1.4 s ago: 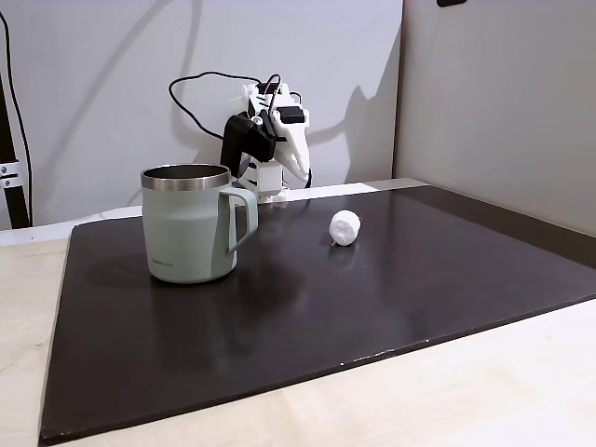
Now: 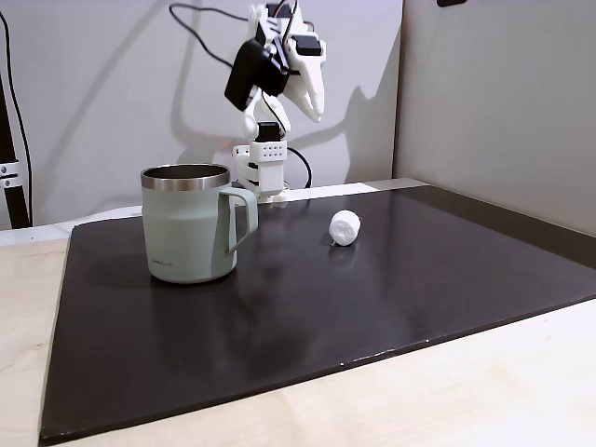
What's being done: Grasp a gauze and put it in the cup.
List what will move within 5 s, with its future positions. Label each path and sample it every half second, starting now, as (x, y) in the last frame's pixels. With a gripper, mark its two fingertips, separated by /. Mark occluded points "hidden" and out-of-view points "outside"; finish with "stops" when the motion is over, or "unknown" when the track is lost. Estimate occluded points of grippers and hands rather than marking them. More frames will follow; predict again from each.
white gauze roll: (345, 227) (345, 227) (345, 227) (345, 227) (345, 227) (335, 226) (333, 203) (318, 161) (261, 137) (203, 113) (175, 142)
white robot gripper: (314, 121)/(319, 118) (307, 150)/(336, 147) (302, 179)/(350, 177) (312, 207)/(363, 211) (316, 223)/(363, 229) (317, 226)/(347, 231) (322, 204)/(341, 208) (307, 161)/(325, 164) (253, 134)/(263, 138) (199, 108)/(202, 111) (172, 137)/(172, 143)

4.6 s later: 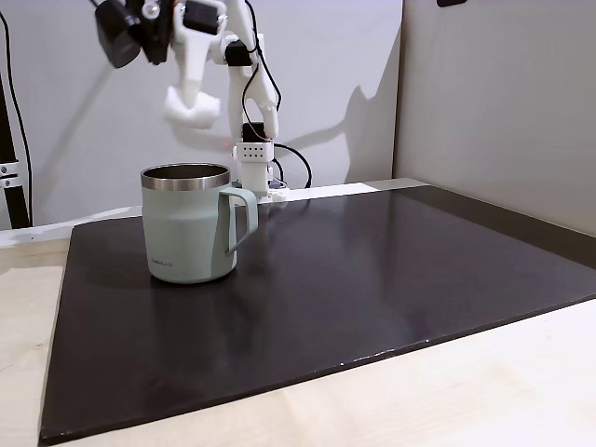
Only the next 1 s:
white gauze roll: (192, 108) (170, 151) (170, 146)
white robot gripper: (188, 102)/(190, 106) (169, 146)/(168, 152) (169, 142)/(168, 146)

